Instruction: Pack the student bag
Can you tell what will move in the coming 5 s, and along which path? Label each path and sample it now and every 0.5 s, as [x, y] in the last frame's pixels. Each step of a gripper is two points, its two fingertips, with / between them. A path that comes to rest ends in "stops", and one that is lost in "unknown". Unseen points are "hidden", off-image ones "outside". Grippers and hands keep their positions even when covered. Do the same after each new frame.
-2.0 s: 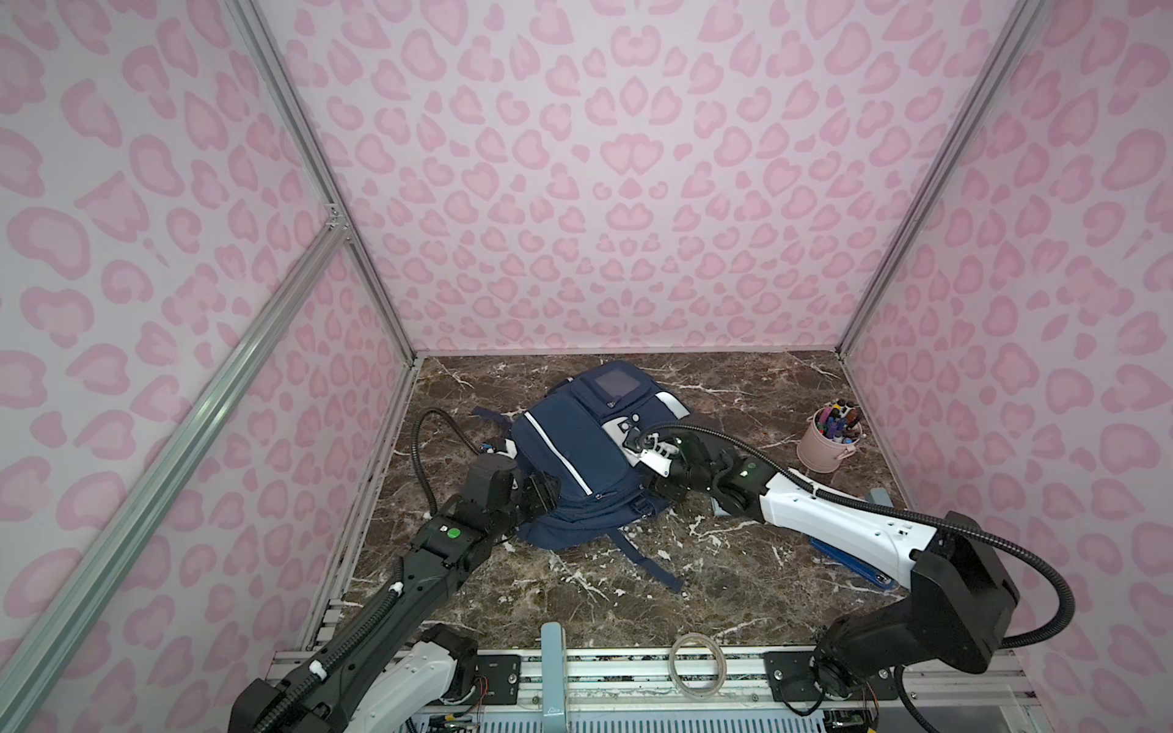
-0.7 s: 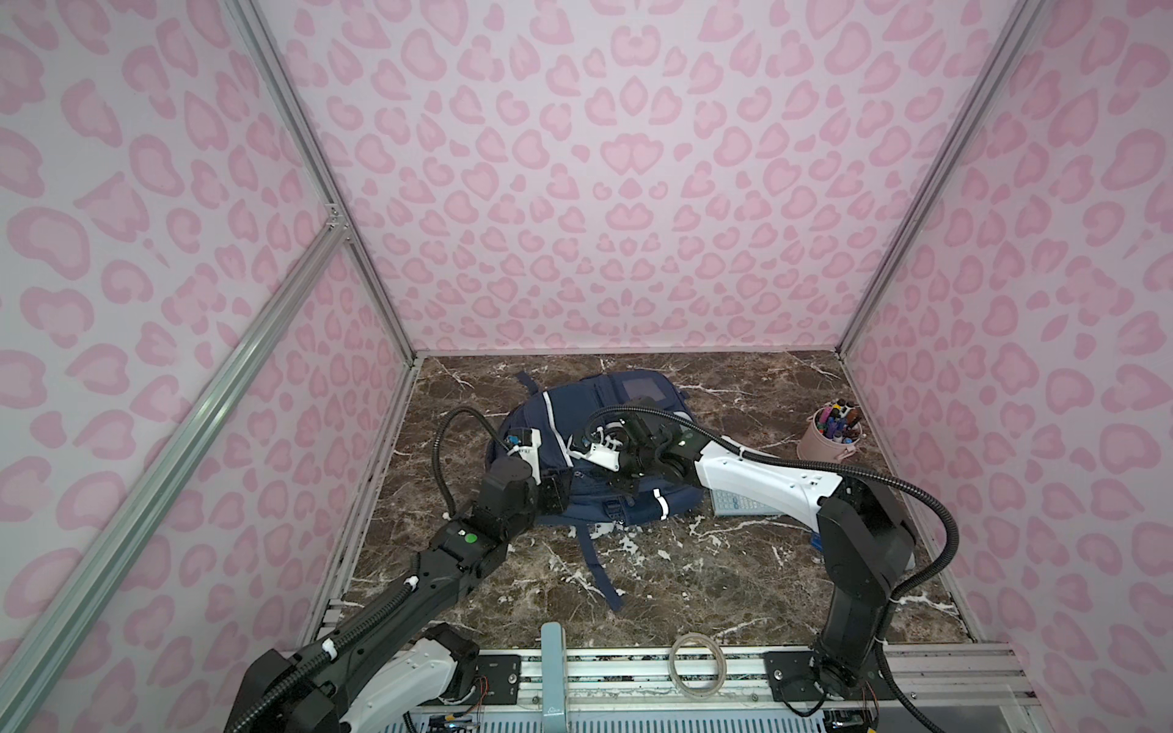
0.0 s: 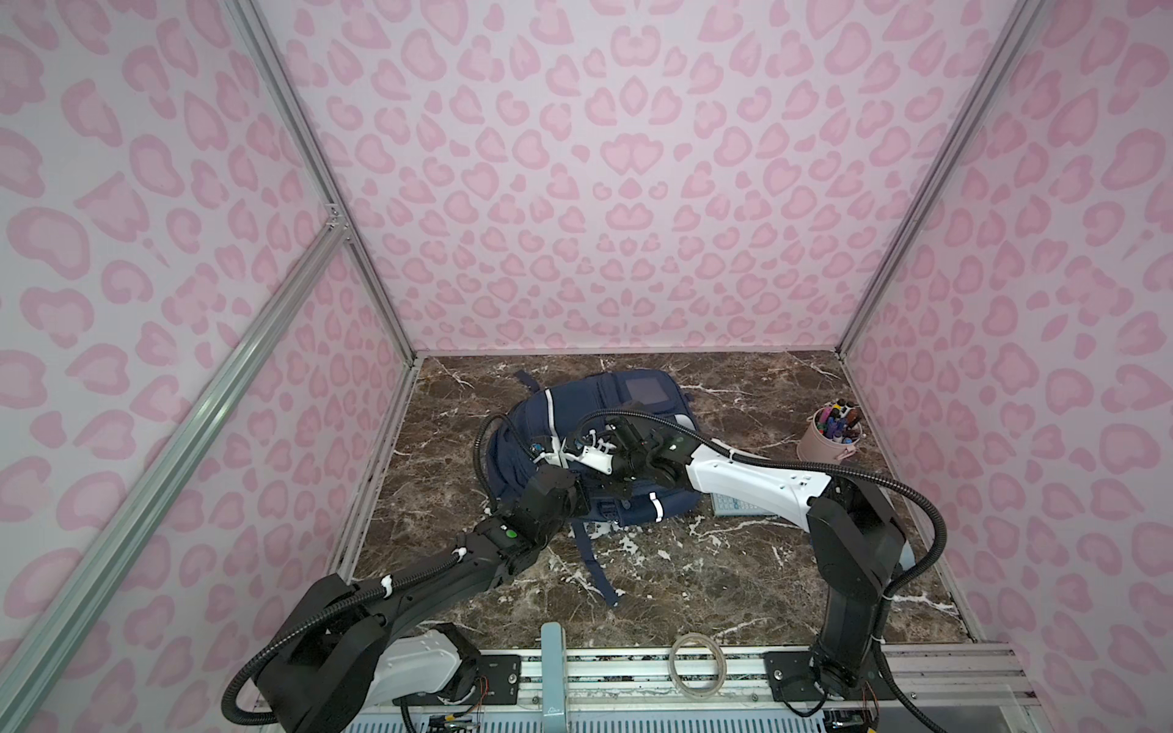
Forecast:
robot's left gripper: [575, 475]/[578, 475] [549, 479]/[551, 478] [534, 481]/[535, 481] [539, 478]/[551, 477] [542, 476]/[544, 476] [581, 500]/[583, 500] [539, 476]/[540, 476] [556, 500]/[557, 500] [575, 510]/[577, 510] [529, 475]/[530, 474] [551, 497]/[552, 497]
robot's right gripper: [585, 477]/[586, 477] [586, 476]/[586, 475] [597, 480]/[597, 479] [598, 479]/[598, 478] [607, 473]/[607, 473] [602, 506]/[606, 478] [598, 492]/[598, 489] [630, 478]/[636, 458] [587, 505]/[589, 487] [591, 485]/[591, 484] [603, 469]/[604, 459]

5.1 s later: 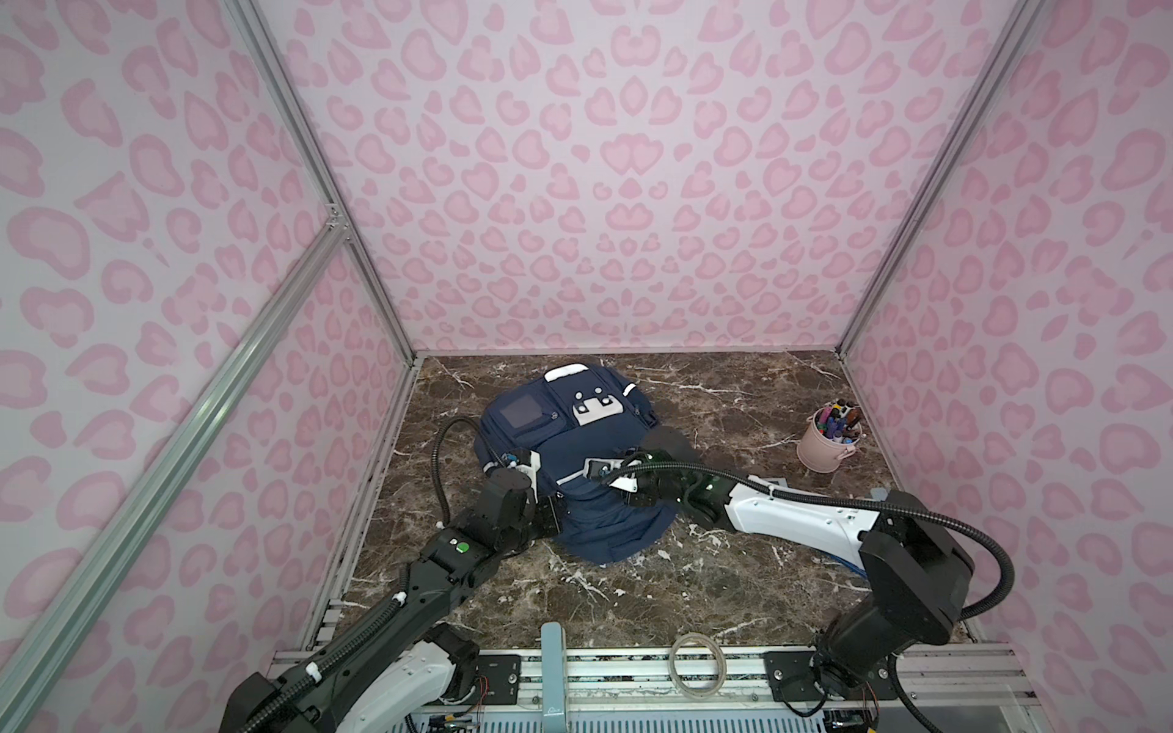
light grey calculator: [751, 497] [751, 497] [751, 497] [751, 497] [751, 497] [751, 497] [751, 497] [741, 491] [724, 480] [750, 500] [751, 503]
robot's left gripper: [563, 503]/[565, 502] [567, 508]/[569, 508] [545, 485]/[547, 485] [544, 479]/[549, 478] [518, 458]/[555, 455] [594, 463]/[627, 484] [627, 477]/[630, 480] [625, 469]/[628, 471] [625, 467]/[628, 467] [635, 463]/[647, 464] [635, 452]/[650, 458]
robot's right gripper: [606, 480]/[608, 462] [587, 497]/[587, 496] [590, 490]/[591, 489] [595, 484]/[595, 482] [615, 507]/[628, 458] [718, 483]/[763, 485] [746, 506]/[787, 526] [734, 471]/[771, 491] [710, 461]/[750, 471] [730, 480]/[766, 488] [732, 483]/[767, 490]

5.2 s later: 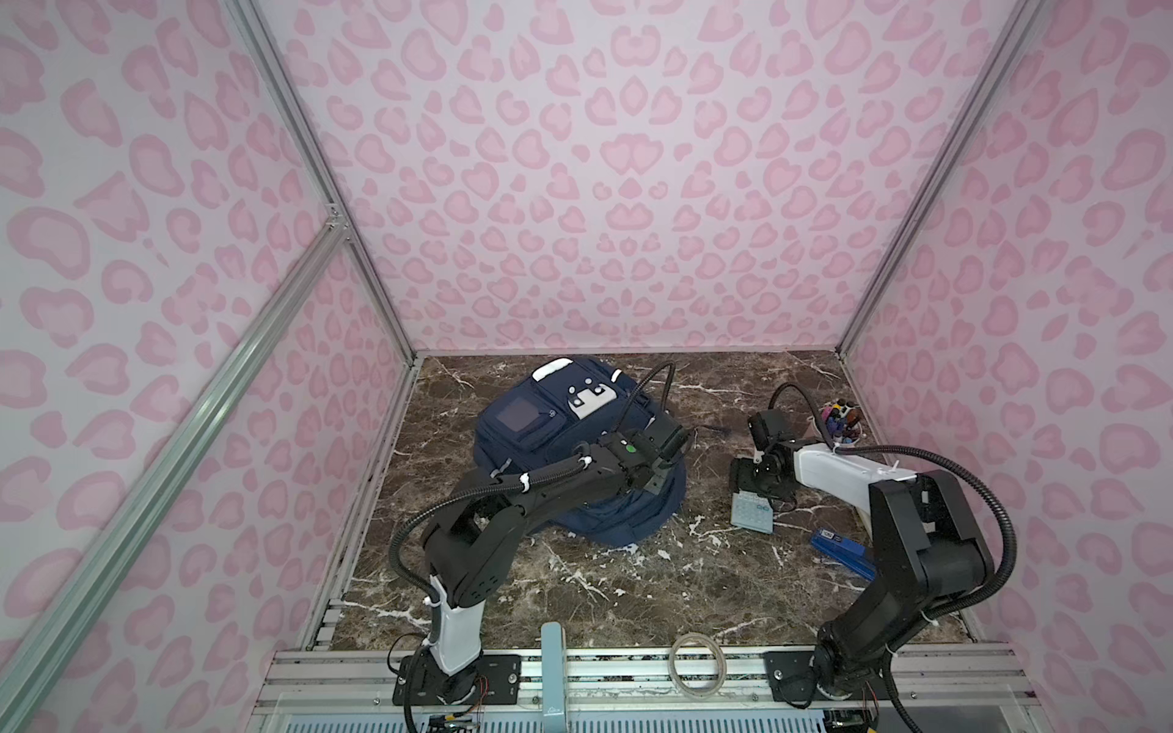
light grey calculator: [751, 504] [750, 508] [750, 508] [750, 505] [726, 492] [666, 470] [647, 473] [629, 475] [621, 473] [615, 473] hidden
robot's left gripper: [639, 459]/[644, 461] [627, 454]/[646, 465] [619, 452]/[653, 472] [630, 444]/[632, 445] [639, 436]/[641, 436] [640, 425]/[642, 425] [640, 428]/[642, 428] [642, 426]/[644, 426] [635, 424]/[637, 423] [634, 428]/[636, 428] [627, 440]/[645, 435]
robot's right gripper: [731, 484]/[766, 491] [729, 487]/[767, 494] [728, 487]/[767, 494] [729, 488]/[764, 493] [705, 464]/[741, 468] [634, 442]/[666, 447] [634, 444]/[663, 452] [624, 456]/[639, 462] [611, 452]/[630, 464] [608, 460]/[616, 464] [629, 481]/[643, 485]

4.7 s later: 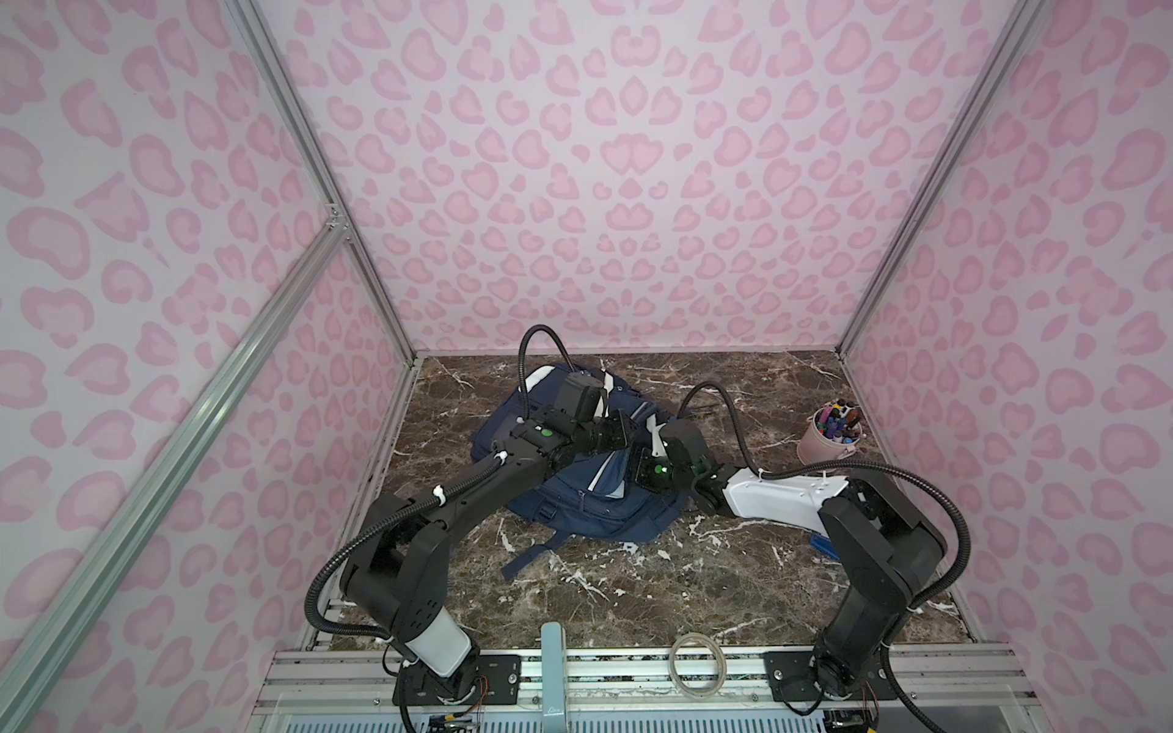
navy blue backpack: [583, 456] [578, 455] [578, 453] [578, 452] [579, 451] [589, 454] [602, 457] [615, 461] stops
robot's left gripper: [630, 429]/[640, 427] [620, 434]/[646, 429] [552, 472]/[580, 466] [559, 471]/[575, 468] [561, 473]/[566, 472] [563, 473]/[564, 473] [574, 463]/[575, 463] [557, 471]/[579, 463] [606, 481]/[607, 481] [591, 482]/[593, 481] [573, 471]/[575, 470]
robot's right gripper: [609, 465]/[625, 472] [637, 492]/[649, 495] [591, 527]/[612, 523] [567, 514]/[587, 511] [583, 511]/[584, 510] [618, 522]/[619, 522] [640, 506]/[641, 506] [628, 506]/[628, 506] [629, 513]/[630, 513] [694, 492]/[694, 492] [689, 497]/[690, 497]

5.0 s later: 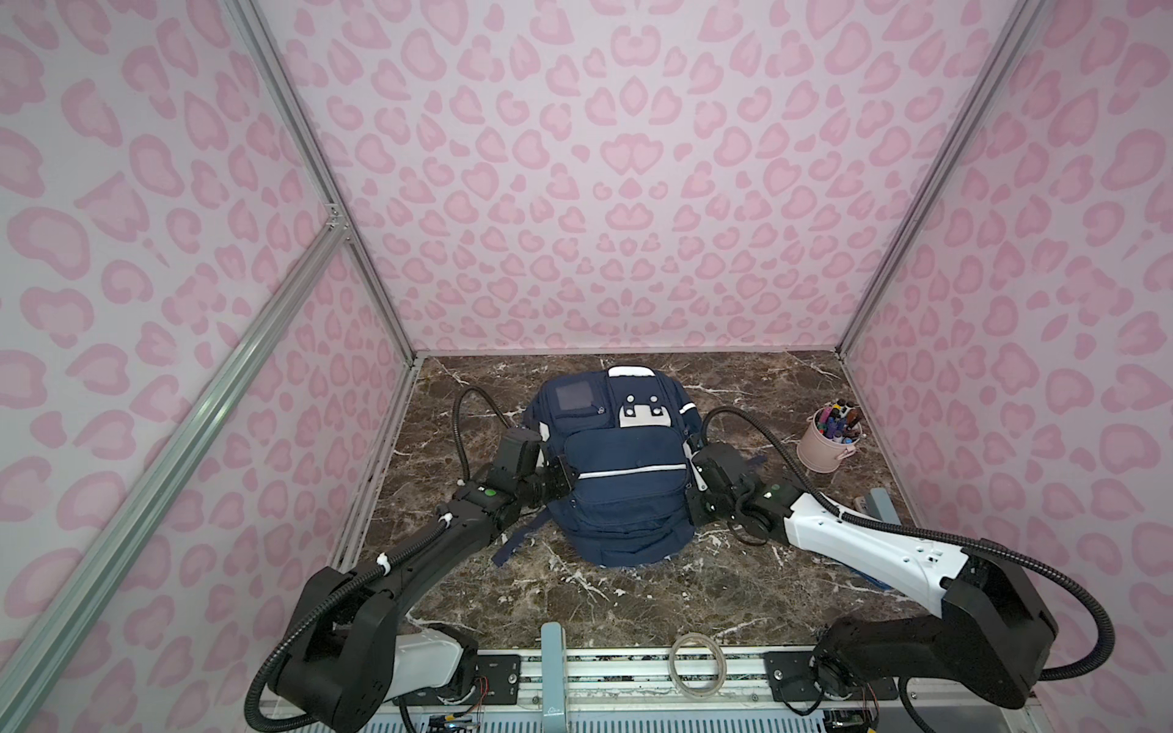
robot's left gripper: [573, 471]/[575, 470] [535, 458]/[558, 447] [603, 497]/[622, 486] [582, 512]/[606, 494] [598, 495]/[599, 494] [628, 506]/[629, 505] [628, 517]/[648, 510] [500, 466]/[549, 458] [439, 471]/[485, 460] [441, 457]/[486, 448] [443, 452]/[488, 444]
robot's right gripper: [690, 497]/[690, 497] [624, 524]/[624, 524] [623, 528]/[624, 528] [623, 527]/[623, 527] [653, 506]/[653, 506] [676, 491]/[677, 491] [692, 479]/[707, 476] [745, 442]/[787, 443] [773, 456]/[814, 458] [776, 442]/[823, 448] [777, 441]/[823, 447]

